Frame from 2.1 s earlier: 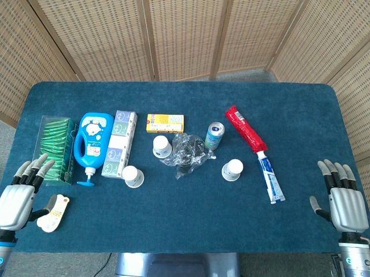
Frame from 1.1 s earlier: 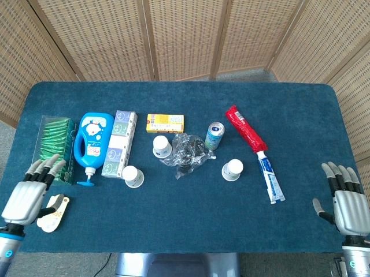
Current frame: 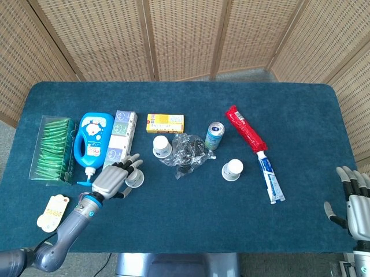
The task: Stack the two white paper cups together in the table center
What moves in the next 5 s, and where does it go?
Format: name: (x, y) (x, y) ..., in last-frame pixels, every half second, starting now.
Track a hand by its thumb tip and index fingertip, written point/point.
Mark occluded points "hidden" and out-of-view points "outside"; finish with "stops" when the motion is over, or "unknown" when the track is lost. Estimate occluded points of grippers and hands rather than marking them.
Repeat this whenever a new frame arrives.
white paper cup: (133, 177) (133, 177) (134, 178) (135, 174) (142, 148) (151, 141) (157, 142) (160, 143) (162, 146) stops
left robot hand: (130, 188)/(142, 161) (134, 184)/(144, 167) (136, 183)/(143, 172) (137, 178)/(142, 168) (143, 152)/(147, 142) (153, 147)/(158, 136) (159, 147)/(164, 135) (162, 147)/(169, 134) (157, 152)/(168, 127) (158, 152)/(168, 132) (161, 153)/(168, 139)
right robot hand: (326, 203)/(338, 168) (328, 204)/(341, 170) (330, 205)/(342, 170) (330, 204)/(342, 169) (330, 204)/(342, 170) (334, 205)/(348, 171) (340, 206)/(356, 171) (341, 206)/(357, 171) (342, 206)/(358, 172) (343, 207)/(359, 172) (344, 207)/(361, 173)

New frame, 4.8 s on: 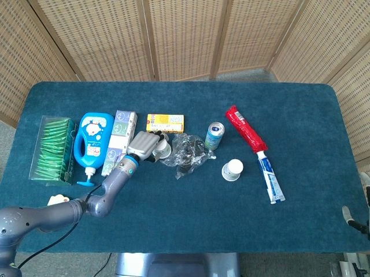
white paper cup: (161, 147) (163, 145) (164, 154) (175, 179) (184, 188) stops
white paper cup: (161, 147) (164, 145) (165, 156) (175, 180) (184, 189) stops
left robot hand: (160, 154)/(168, 140) (161, 151)/(169, 137) (161, 161)/(170, 145) (170, 185)/(182, 170) (179, 192)/(193, 177) (178, 190)/(195, 170) (162, 180)/(180, 154) (128, 175)/(142, 144) (98, 176)/(106, 143) (82, 175)/(87, 140) (75, 173)/(79, 139)
right robot hand: (345, 208)/(362, 173) (343, 207)/(361, 173) (338, 205)/(353, 170) (338, 206)/(353, 172) (342, 208)/(358, 174) (342, 207)/(359, 173) (333, 203)/(345, 168) (304, 195)/(309, 160) (271, 192)/(266, 158) (247, 188)/(238, 157) (236, 183)/(225, 154)

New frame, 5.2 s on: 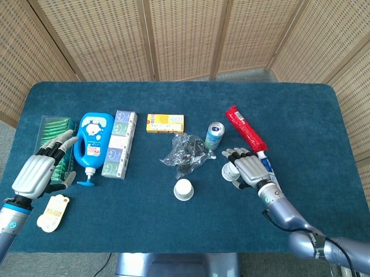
white paper cup: (232, 170) (232, 170) (235, 174) (235, 175) (222, 178) (208, 180) (199, 181) (191, 182) (187, 183) (186, 185) (185, 186)
right robot hand: (234, 181)/(223, 153) (232, 181)/(223, 161) (233, 180)/(226, 168) (234, 181)/(227, 169) (221, 184)/(214, 172) (208, 187)/(200, 173) (198, 188)/(190, 175) (189, 189)/(181, 176) (186, 191)/(177, 177) (185, 192)/(176, 178) (183, 193)/(174, 179)

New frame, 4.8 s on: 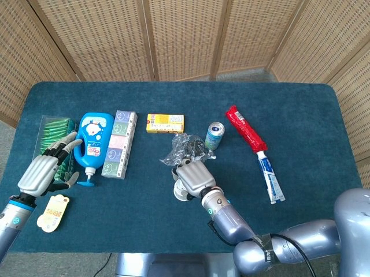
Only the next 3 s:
left robot hand: (77, 173)/(82, 141) (76, 174)/(80, 142) (76, 175)/(80, 143) (75, 175)/(79, 143) (74, 177)/(77, 143) (69, 179)/(71, 146) (64, 181)/(65, 148)
right robot hand: (183, 192)/(175, 179) (182, 193)/(173, 180) (182, 195)/(173, 182) (185, 197)/(170, 173) (199, 187)/(184, 156) (232, 172)/(223, 137) (264, 164)/(261, 128)

